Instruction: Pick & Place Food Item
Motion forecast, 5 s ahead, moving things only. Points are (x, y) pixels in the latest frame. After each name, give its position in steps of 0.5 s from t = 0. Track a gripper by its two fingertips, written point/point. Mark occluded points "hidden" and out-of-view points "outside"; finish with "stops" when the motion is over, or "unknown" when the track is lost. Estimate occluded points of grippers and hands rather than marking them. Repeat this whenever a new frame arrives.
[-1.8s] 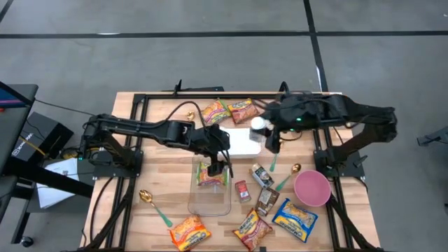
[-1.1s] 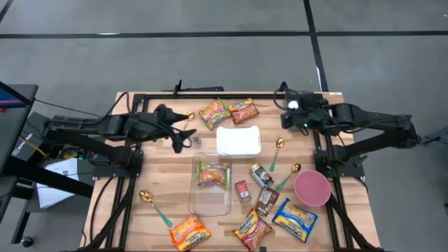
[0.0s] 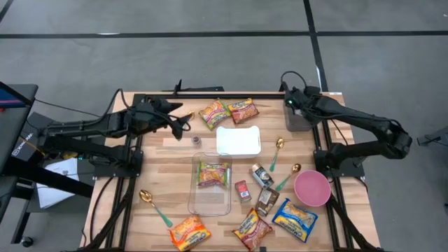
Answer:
robot's right gripper: (301, 98)/(310, 100) (293, 92)/(301, 92) (294, 93)/(302, 92) (292, 94)/(300, 93) (292, 94)/(300, 93) (290, 95)/(298, 94) (289, 95)/(299, 94) (289, 94)/(299, 94) (290, 96)/(300, 96) (289, 96)/(299, 97) (287, 97)/(297, 98)

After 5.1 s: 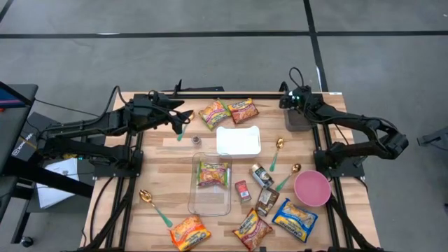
robot's left gripper: (185, 102)/(193, 110) (185, 103)/(194, 111) (185, 103)/(194, 111) (189, 105)/(196, 116) (193, 109)/(198, 122) (195, 109)/(198, 122) (195, 108)/(198, 122) (193, 103)/(198, 116) (185, 95)/(196, 104) (180, 107)/(188, 110) (181, 119)/(187, 122)
robot's right gripper: (287, 97)/(297, 98) (291, 94)/(301, 95) (290, 86)/(300, 86) (278, 96)/(280, 91) (290, 107)/(285, 102) stops

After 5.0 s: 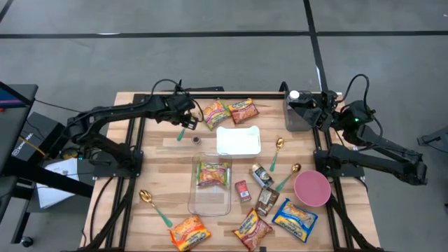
gold spoon with green handle: (186, 125) (186, 125) (186, 125) (186, 125) (186, 125) (186, 124) (187, 121) (188, 120) (202, 128) (212, 130) (219, 130)
robot's left gripper: (180, 119)/(187, 121) (182, 120)/(188, 122) (183, 124)/(190, 127) (184, 125)/(190, 128) (186, 124)/(188, 125) (187, 125)/(187, 125) (186, 120)/(186, 120) (189, 120)/(190, 120) (209, 130)/(209, 131) (213, 130)/(213, 130) (223, 129)/(223, 130)

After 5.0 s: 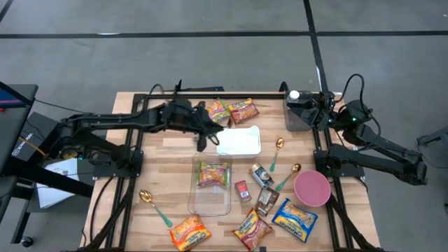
gold spoon with green handle: (219, 130) (238, 137) (241, 142) (240, 144) (239, 143) stops
robot's left gripper: (224, 130)/(224, 130) (240, 135)/(240, 135) (243, 143)/(243, 143) (241, 147)/(241, 147) (241, 144)/(241, 145) (241, 144)/(241, 145) (241, 140)/(240, 144) (244, 132)/(244, 137) (230, 114)/(232, 118) (207, 118)/(209, 122) (205, 117)/(207, 121)

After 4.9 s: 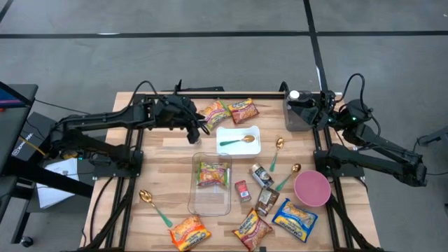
small glass shaker: (197, 142) (197, 142) (197, 142) (197, 142) (197, 142) hidden hidden hidden hidden (200, 122) (216, 119)
robot's left gripper: (205, 117)/(207, 122) (205, 116)/(208, 123) (204, 118)/(205, 132) (197, 133)/(193, 146) (201, 131)/(197, 144) (199, 135)/(195, 147) (198, 137)/(196, 146) (197, 137)/(196, 144) (193, 123)/(194, 131) (202, 113)/(205, 119) (221, 109)/(221, 113)

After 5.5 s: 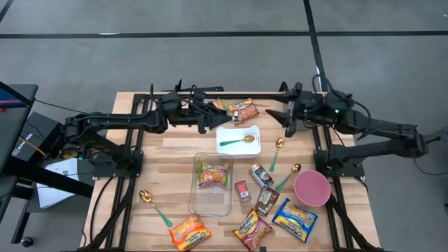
small glass shaker: (232, 117) (232, 115) (232, 115) (232, 115) (232, 115) (233, 116) (238, 118) (261, 122) (281, 127) (289, 123) (297, 119)
robot's left gripper: (233, 114)/(232, 117) (233, 112)/(231, 115) (233, 112)/(231, 115) (232, 112)/(231, 115) (232, 112)/(231, 115) (233, 111)/(231, 116) (231, 116)/(228, 125) (227, 137)/(223, 147) stops
robot's right gripper: (265, 110)/(268, 97) (244, 124)/(245, 108) (238, 125)/(238, 110) (236, 124)/(237, 109) (237, 122)/(238, 111) (237, 123)/(238, 113) (241, 124)/(242, 114) (263, 128)/(267, 121) (291, 125)/(298, 120) (305, 112)/(313, 111) (300, 111)/(307, 112)

